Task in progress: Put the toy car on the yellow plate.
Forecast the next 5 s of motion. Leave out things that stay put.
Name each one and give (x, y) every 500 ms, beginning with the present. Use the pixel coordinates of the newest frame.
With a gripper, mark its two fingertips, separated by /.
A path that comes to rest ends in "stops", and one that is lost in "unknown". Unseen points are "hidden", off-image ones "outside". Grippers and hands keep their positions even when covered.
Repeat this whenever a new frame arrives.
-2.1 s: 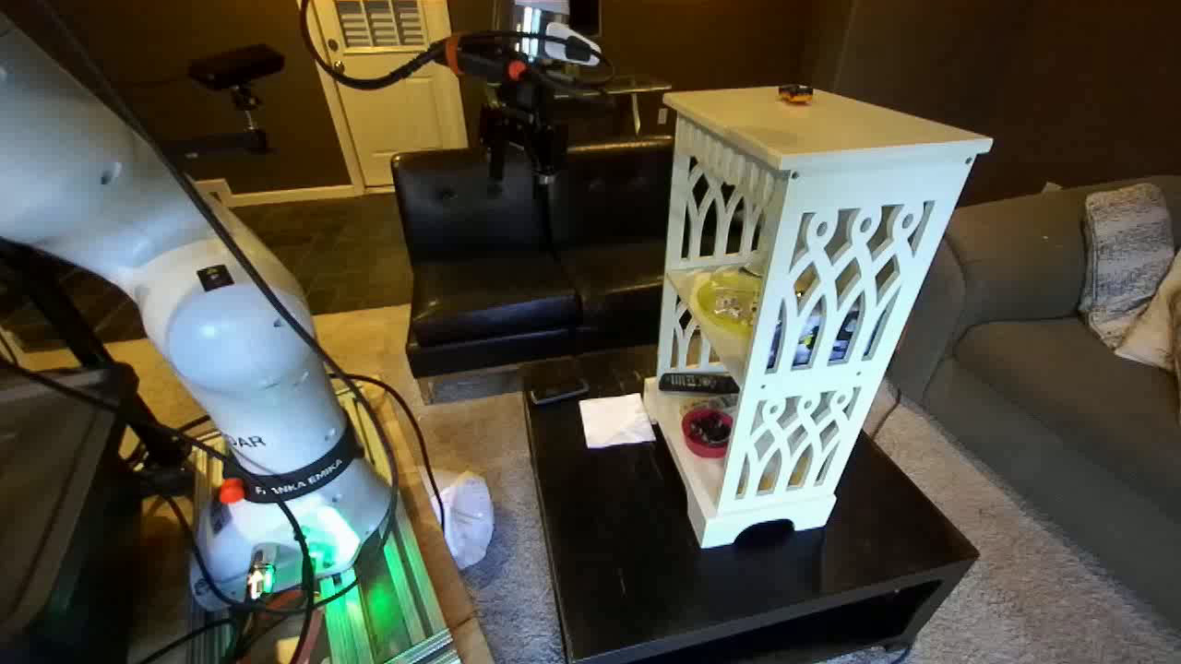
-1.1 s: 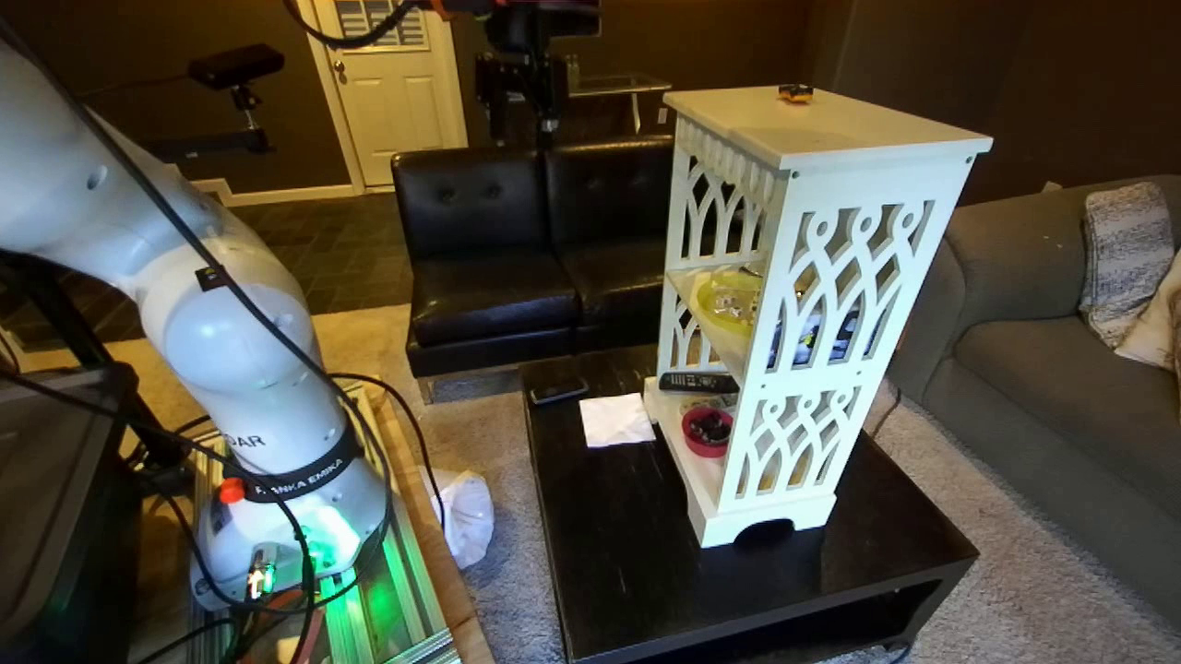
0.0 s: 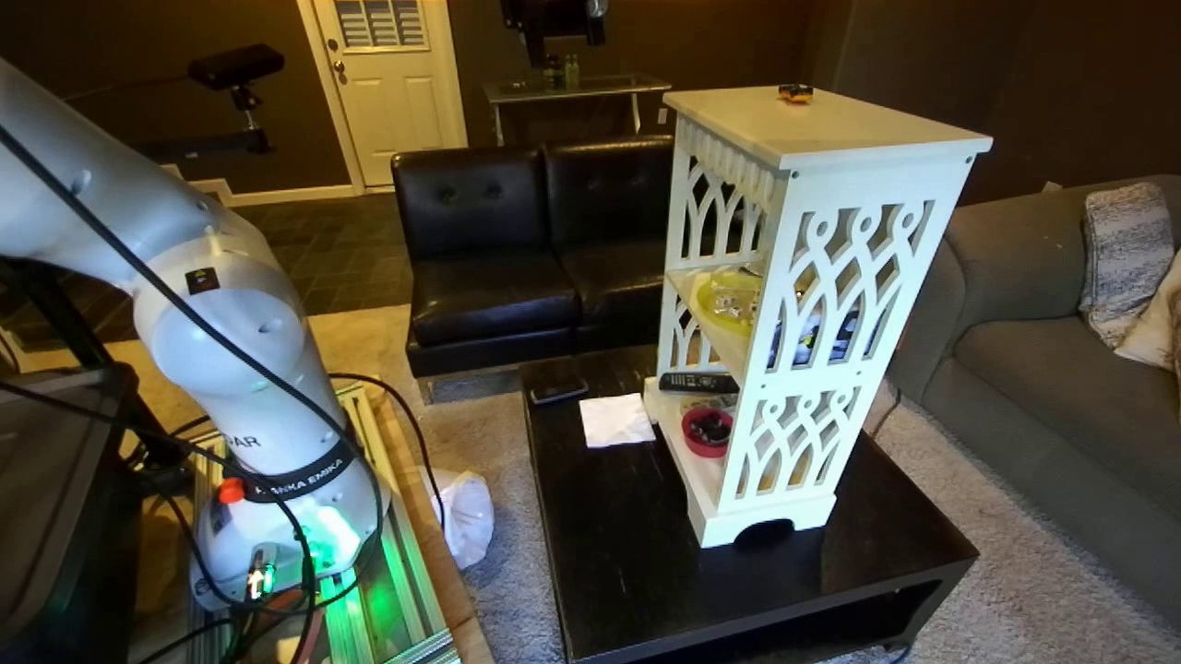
gripper: (601, 42)/(548, 64) outside/(620, 14) outside outside outside outside/(783, 9) outside/(799, 10) (870, 36)/(807, 47) (843, 66)/(785, 71) (835, 73)/(778, 77) (817, 92)/(767, 97)

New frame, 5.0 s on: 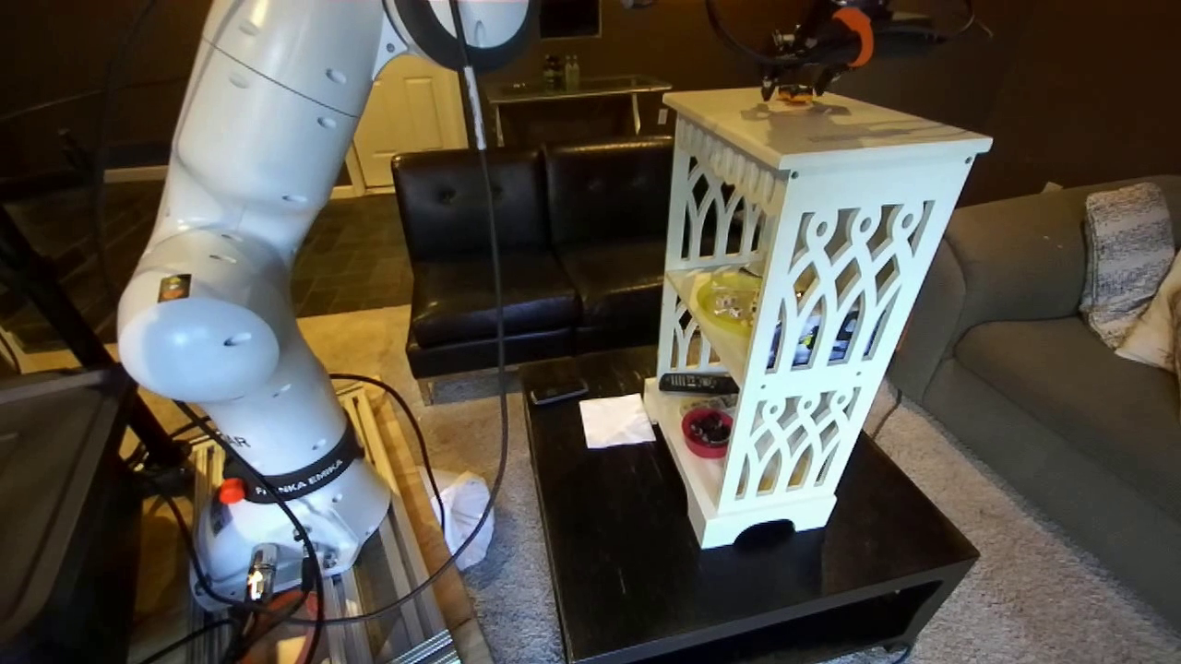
small orange and black toy car: (795, 92) (788, 92) (758, 92) (675, 99) (657, 114) (645, 132) (627, 168) (631, 173) (663, 211) (694, 242) (728, 254)
gripper: (817, 92)/(767, 97) (792, 97)/(770, 99) (760, 96)/(743, 98) (676, 102)/(660, 100) (667, 123)/(650, 121) (656, 127)/(638, 127) (604, 161)/(589, 158) (602, 164)/(587, 161) (633, 215)/(620, 209) (676, 261)/(664, 254) (725, 263)/(712, 254)

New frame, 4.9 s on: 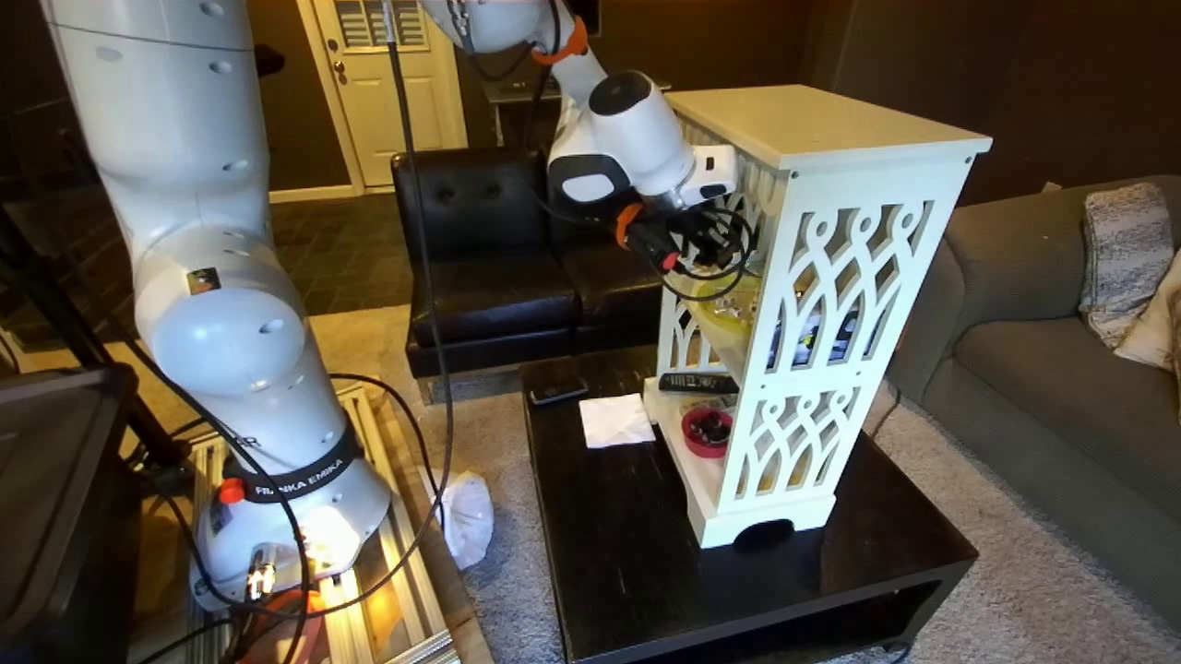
small orange and black toy car: (727, 253) (734, 261) (741, 270) (748, 278) (756, 280) (758, 284) (755, 289) (747, 292) stops
gripper: (724, 263)/(712, 255) (738, 262)/(725, 254) (752, 278)/(741, 271) (758, 298)/(747, 292) (769, 295)/(751, 284) (775, 297)/(742, 280) (776, 295)/(742, 279) (774, 293)/(740, 278) (755, 289)/(724, 279) (703, 279)/(683, 272) (673, 265)/(663, 257)

